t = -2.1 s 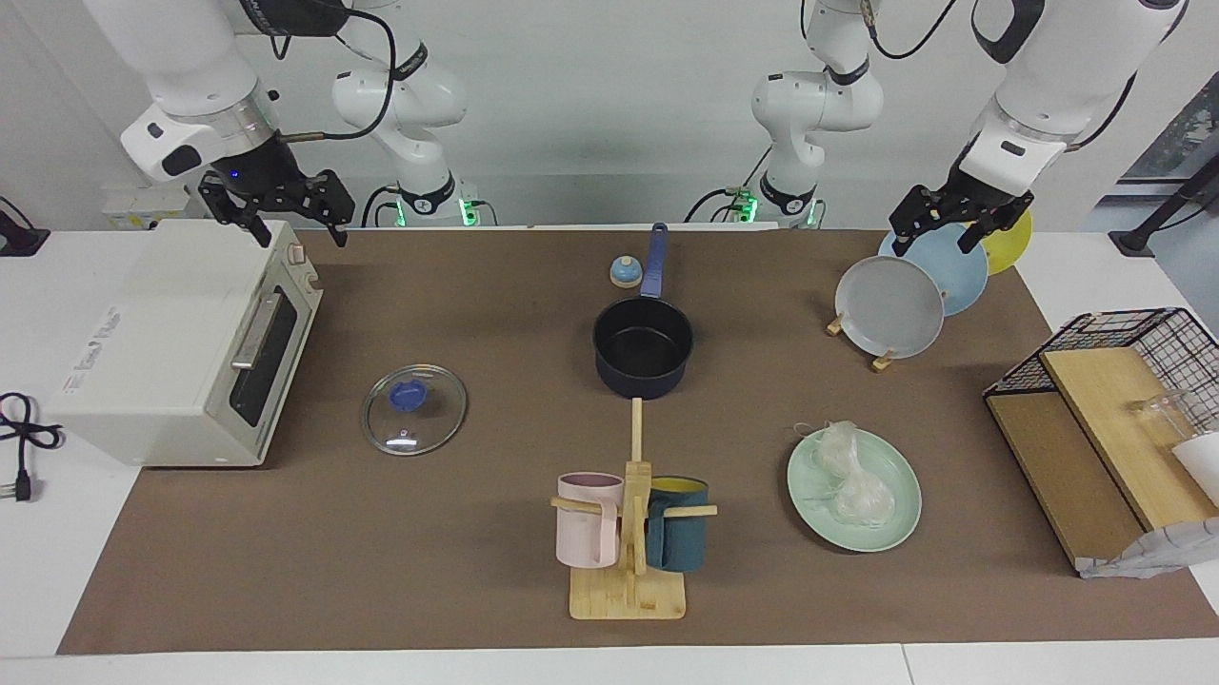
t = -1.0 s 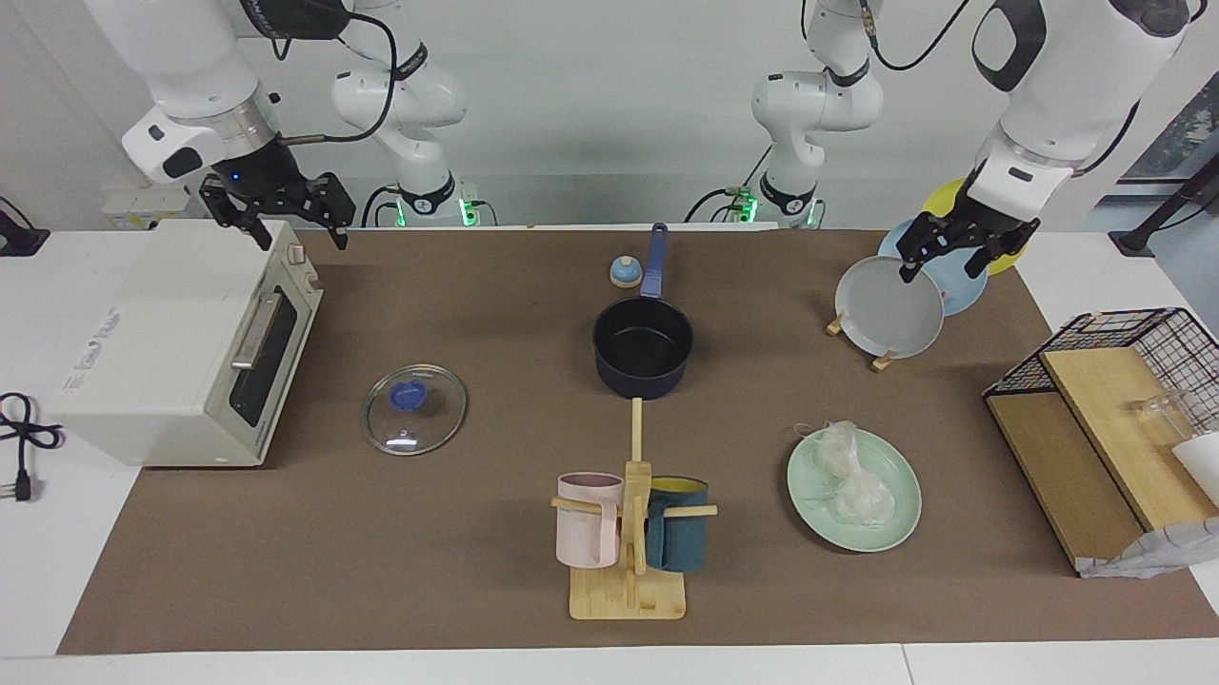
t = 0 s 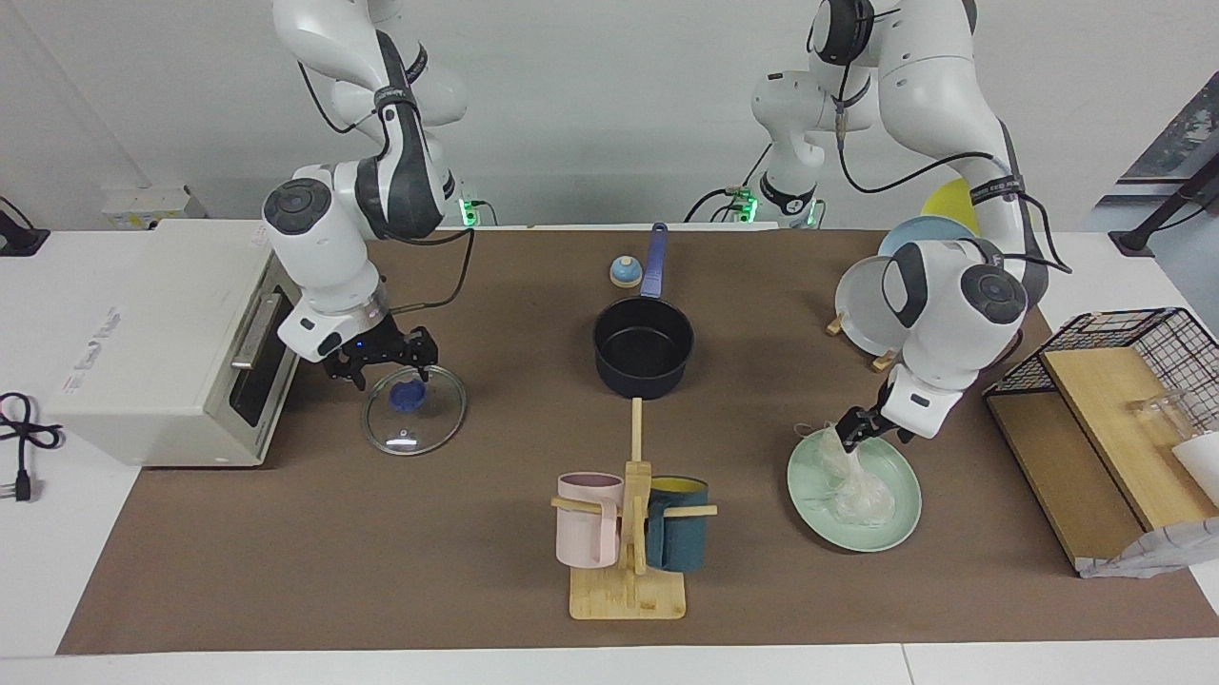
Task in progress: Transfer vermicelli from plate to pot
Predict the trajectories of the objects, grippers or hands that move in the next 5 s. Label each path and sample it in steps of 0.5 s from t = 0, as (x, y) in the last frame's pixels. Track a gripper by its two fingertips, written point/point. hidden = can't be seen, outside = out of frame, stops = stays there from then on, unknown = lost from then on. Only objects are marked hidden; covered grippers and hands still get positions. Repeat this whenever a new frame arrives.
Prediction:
white vermicelli bundle: (853, 478) (855, 481) (860, 469) (845, 409) (722, 325) (654, 330) (640, 340) (646, 350) stops
glass lid with blue knob: (415, 409) (415, 409) (415, 409) (415, 409) (411, 402) (404, 372) (416, 356) (451, 345) (531, 324) (634, 314) (643, 332)
robot's left gripper: (851, 450)/(903, 440) (832, 473)/(880, 462) (850, 471)/(863, 468) (850, 401)/(862, 397) (686, 303)/(698, 300) (623, 316)/(635, 313) (628, 345)/(639, 342) (641, 351)/(662, 347) (772, 296)/(823, 289) (870, 272)/(926, 267) (883, 254)/(941, 247)
robot's right gripper: (365, 386)/(423, 378) (376, 393)/(431, 383) (384, 404)/(433, 394) (392, 405)/(429, 398) (388, 401)/(426, 393) (375, 368)/(416, 359) (402, 343)/(444, 335) (417, 339)/(459, 332) (524, 304)/(566, 302) (614, 300)/(653, 299) (626, 320)/(663, 320)

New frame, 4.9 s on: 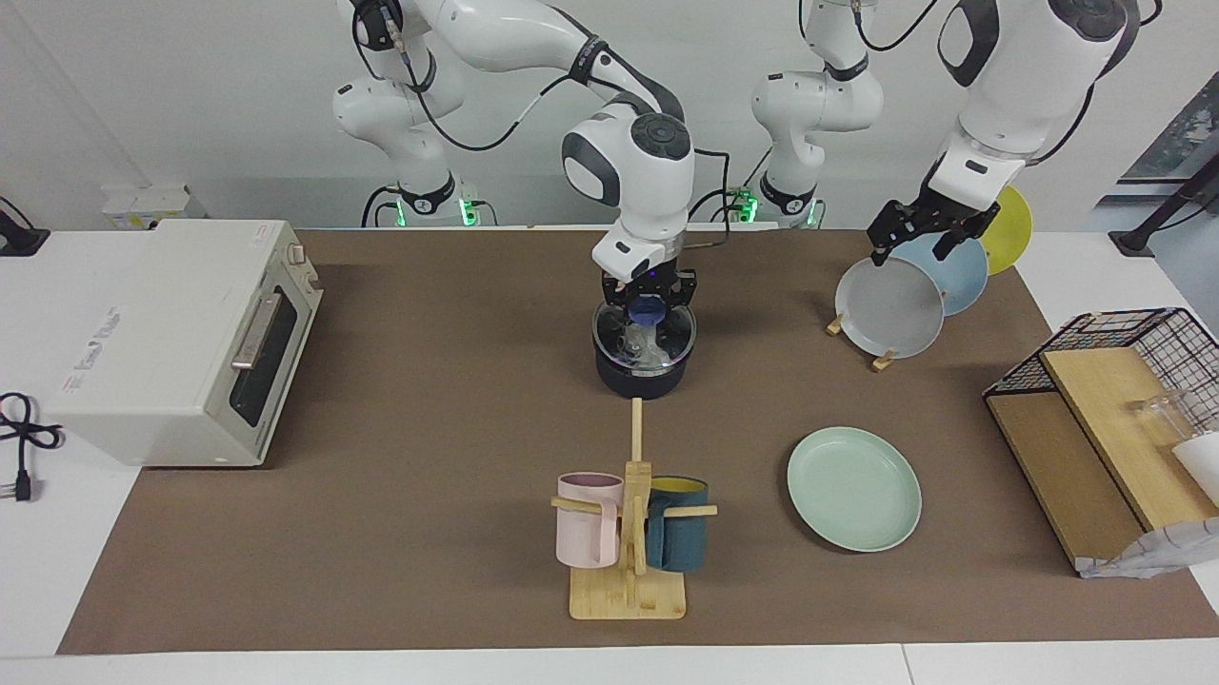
robot's left gripper: (880, 262)/(937, 256) (894, 241)/(956, 235) (893, 260)/(954, 254) stops
robot's right gripper: (627, 317)/(664, 318) (625, 322)/(661, 323) (628, 324)/(664, 325) (627, 325)/(664, 326) (619, 328)/(668, 329) (579, 323)/(636, 328) (448, 272)/(512, 278) (319, 218)/(390, 222) (290, 243)/(360, 247) (279, 239)/(348, 244) (275, 237)/(344, 241)

